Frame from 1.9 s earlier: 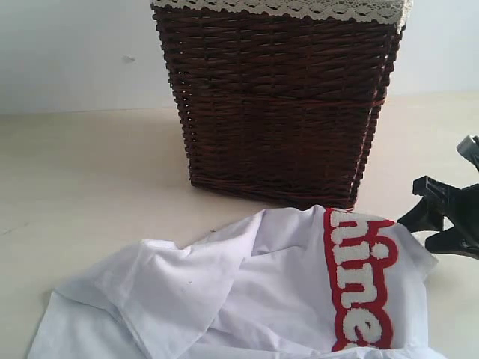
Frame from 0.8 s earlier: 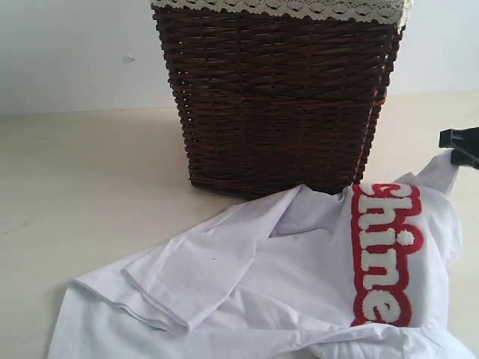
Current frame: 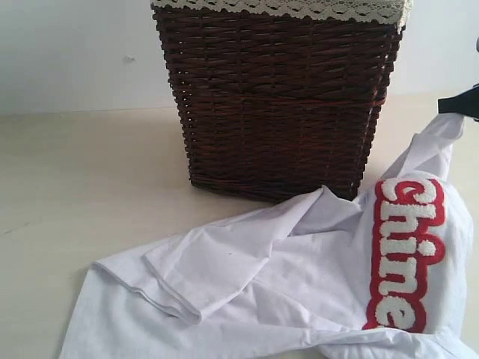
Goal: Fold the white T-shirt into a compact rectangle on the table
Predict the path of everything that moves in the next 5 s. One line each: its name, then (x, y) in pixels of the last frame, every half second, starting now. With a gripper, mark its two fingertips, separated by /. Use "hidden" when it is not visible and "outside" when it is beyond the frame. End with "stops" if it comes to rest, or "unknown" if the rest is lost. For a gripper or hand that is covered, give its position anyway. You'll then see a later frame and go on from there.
white T-shirt with red lettering: (309, 277) (306, 279) (305, 280) (305, 281) (304, 282) (300, 287) (295, 296) (293, 299) (304, 291) (308, 287) (308, 287)
robot's right gripper: (462, 105)/(463, 105) (453, 88)/outside (408, 347)/(406, 300) outside (394, 351)/(393, 349) (344, 305)/(343, 303) (327, 331)/(334, 263) (408, 282)/(408, 282) (400, 237)/(401, 237) (378, 205)/(385, 198) (329, 203)/(329, 202)

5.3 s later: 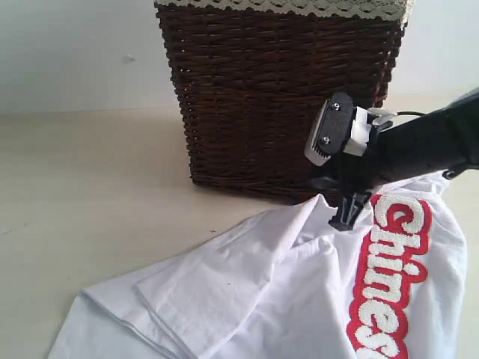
white T-shirt with red lettering: (308, 287) (308, 287) (308, 287) (308, 287) (308, 287) (305, 284) (299, 282) stops
dark wicker basket: (280, 97) (286, 91) (292, 85) stops
robot's right gripper: (310, 182)/(310, 182) (310, 130)/(310, 130) (307, 129)/(307, 128) (301, 275)/(301, 275) (276, 285)/(276, 285) (233, 180)/(233, 179) (325, 302)/(325, 302) (443, 316)/(443, 315) (453, 330)/(453, 330) (386, 264)/(386, 264) (448, 303)/(449, 303)

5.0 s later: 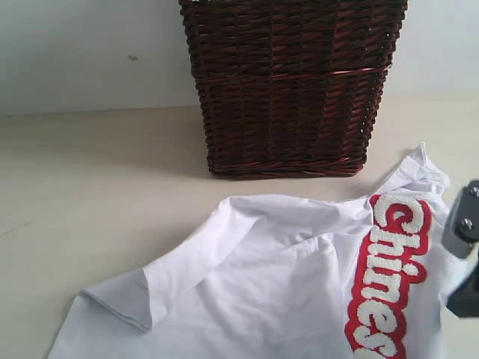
white T-shirt with red lettering: (298, 282) (297, 282) (296, 282) (296, 281) (294, 280) (340, 286) (344, 285) (344, 285) (340, 283) (335, 283) (334, 283)
robot's right gripper: (448, 303)/(449, 303) (388, 272)/(388, 272) (455, 326)/(461, 310) (411, 296)/(426, 281) (429, 268)/(430, 267) outside outside (464, 304)/(473, 300) (427, 314)/(430, 312) (389, 301)/(396, 295) outside

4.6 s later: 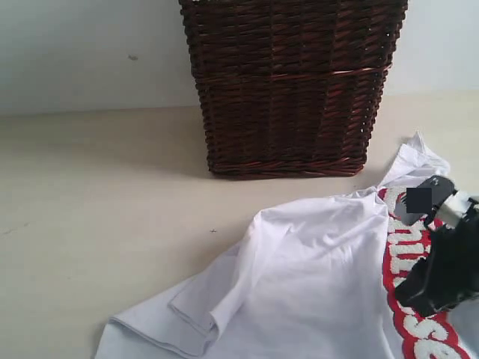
robot's right gripper: (396, 299)/(412, 284) outside (465, 310)/(468, 310) (447, 293)/(447, 293) (409, 287)/(410, 287) (397, 283)/(423, 270) (462, 255)/outside (443, 284)/(463, 288) (435, 280)/(454, 288) (450, 265)/(452, 266) outside

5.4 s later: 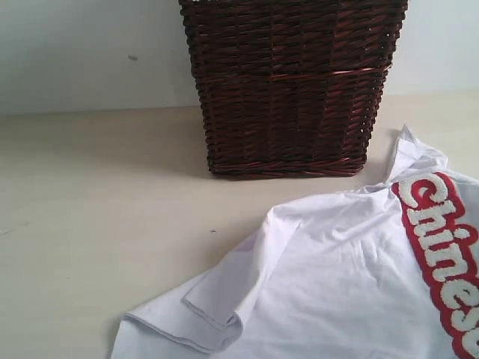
white T-shirt with red lettering: (341, 277) (327, 280) (313, 284) (305, 286) stops
robot's right gripper: outside (428, 239)/(447, 225) (336, 305)/(336, 305) (283, 281)/(284, 280) (445, 275)/(474, 261) (456, 309)/(472, 310) outside (475, 299)/outside (465, 294)/(467, 293) (464, 296)/(464, 296) (468, 288)/(468, 288)

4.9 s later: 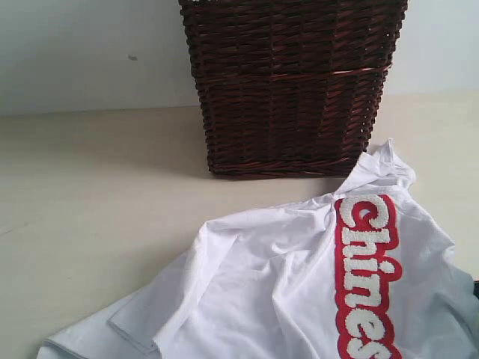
white T-shirt with red lettering: (304, 286) (304, 286) (306, 286) (309, 285) (312, 284) (317, 282) (317, 282) (314, 284) (309, 289) stops
robot's right gripper: (464, 293)/(464, 293) outside (437, 291)/(447, 281) (434, 294)/(441, 289) (469, 273)/(471, 272) outside (461, 299)/(465, 292) (420, 350)/(420, 350) outside/(388, 352) (429, 178)/(464, 161) (399, 188)/(414, 184)

